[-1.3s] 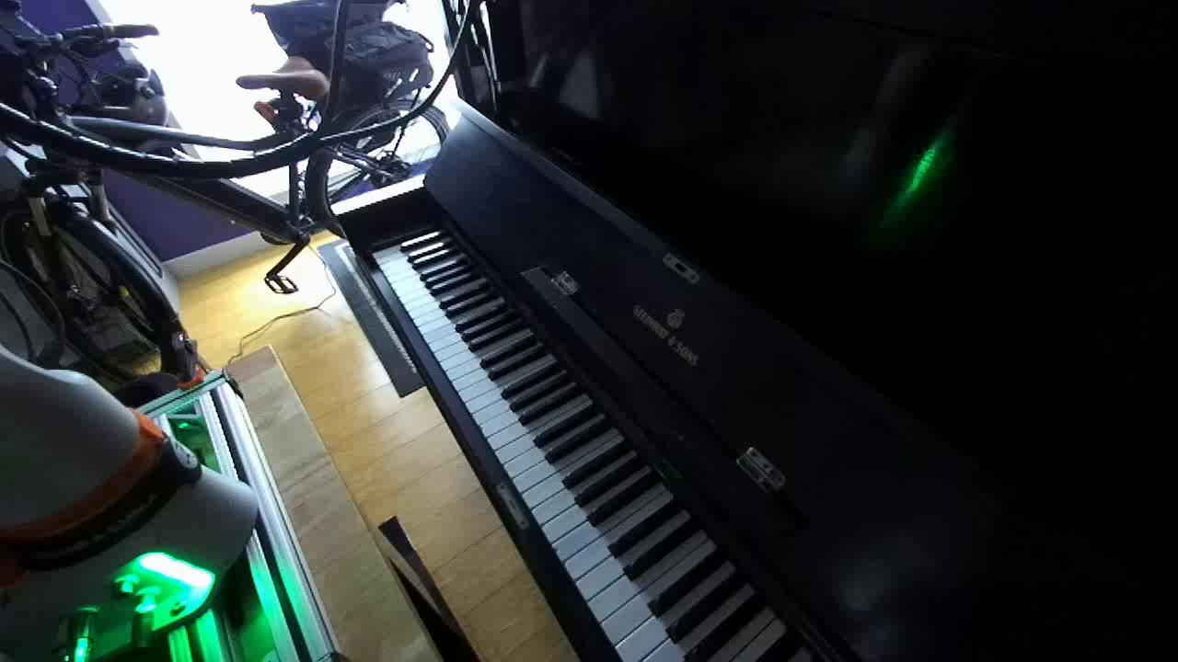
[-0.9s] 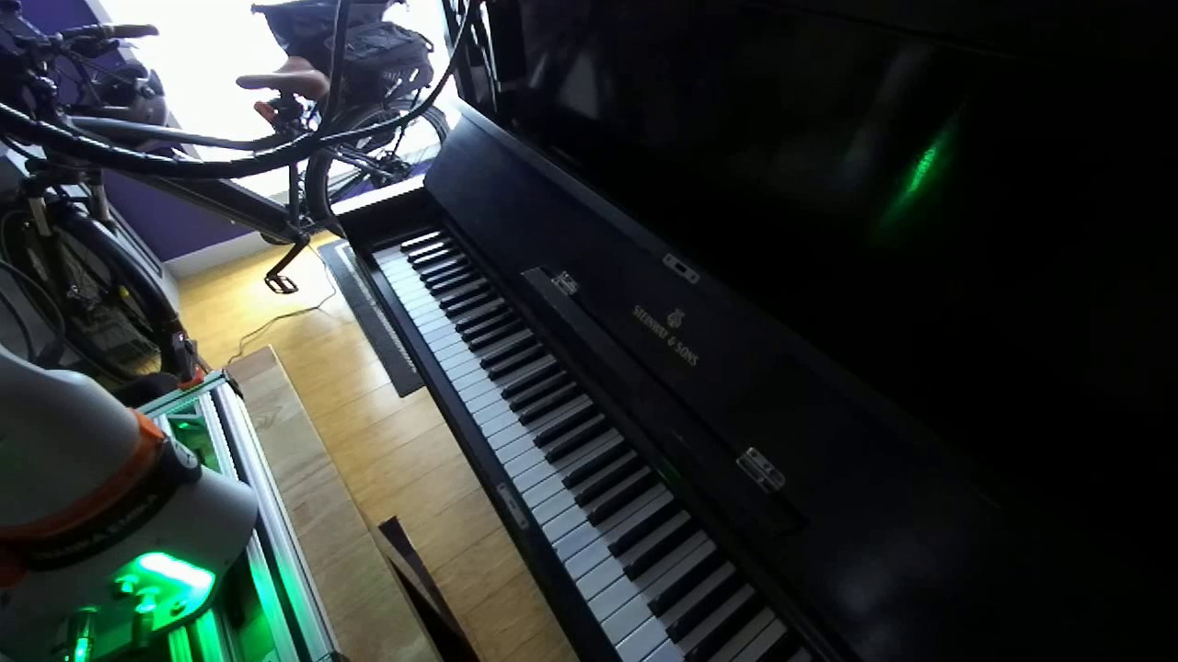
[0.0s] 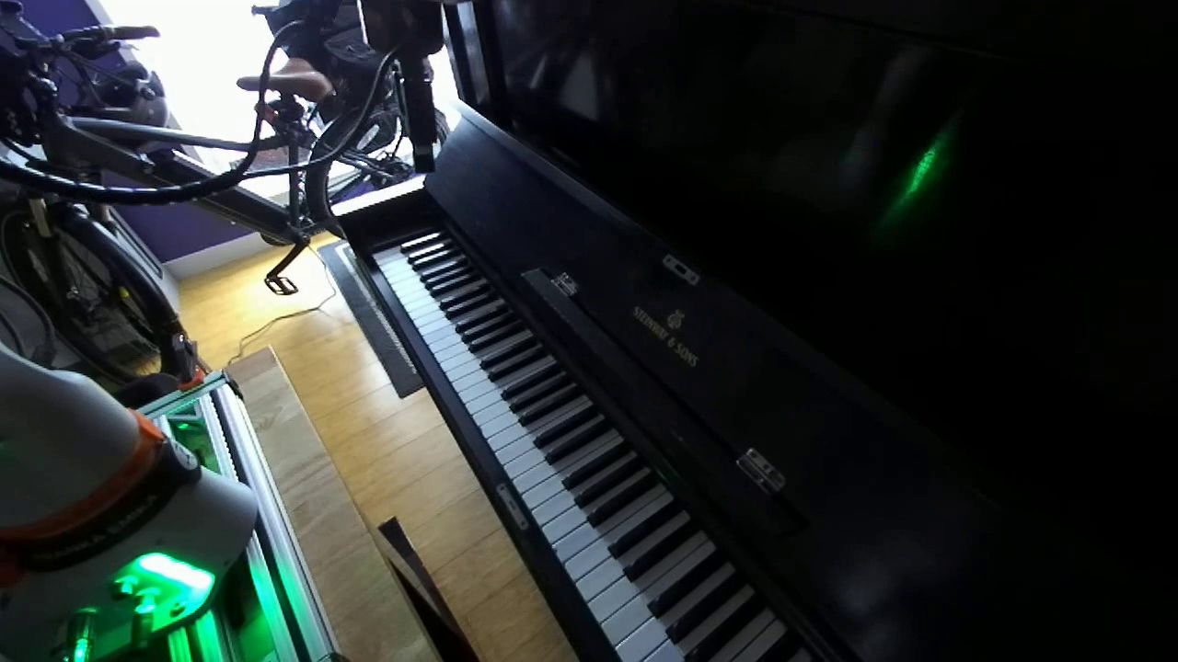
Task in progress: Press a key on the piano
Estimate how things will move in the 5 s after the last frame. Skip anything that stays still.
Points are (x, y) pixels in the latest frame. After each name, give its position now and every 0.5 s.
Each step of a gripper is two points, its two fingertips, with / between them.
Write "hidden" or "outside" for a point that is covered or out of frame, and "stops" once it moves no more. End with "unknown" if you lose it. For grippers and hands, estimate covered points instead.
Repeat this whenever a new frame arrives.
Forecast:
gripper: (427, 170)/(415, 137) (398, 257)/(398, 228) (401, 269)/(401, 240) (416, 304)/(409, 274) (445, 330)/(429, 298) (458, 322)/(442, 290) (468, 313)/(459, 298) (467, 311)/(467, 311) (469, 317)/(469, 317) (469, 322)/(469, 321) (472, 312)/(472, 312)

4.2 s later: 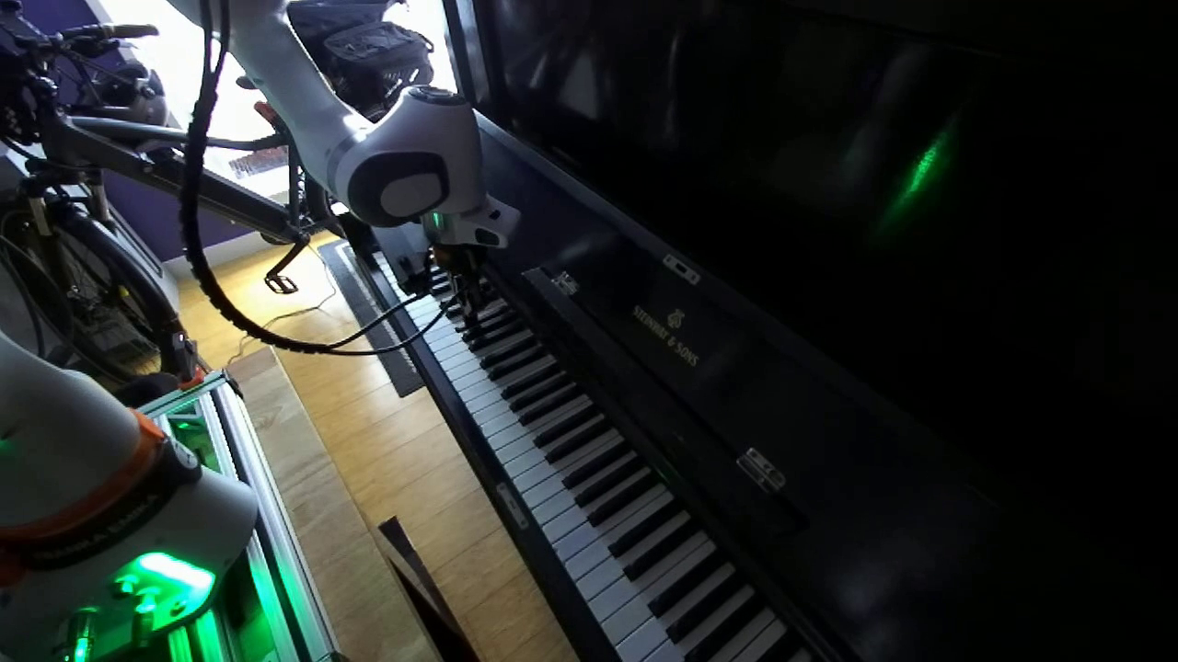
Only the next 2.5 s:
gripper: (469, 321)/(469, 321) (470, 321)/(470, 321) (474, 301)/(473, 301) (468, 285)/(454, 268) (452, 248)/(429, 218) (428, 218)/(402, 187)

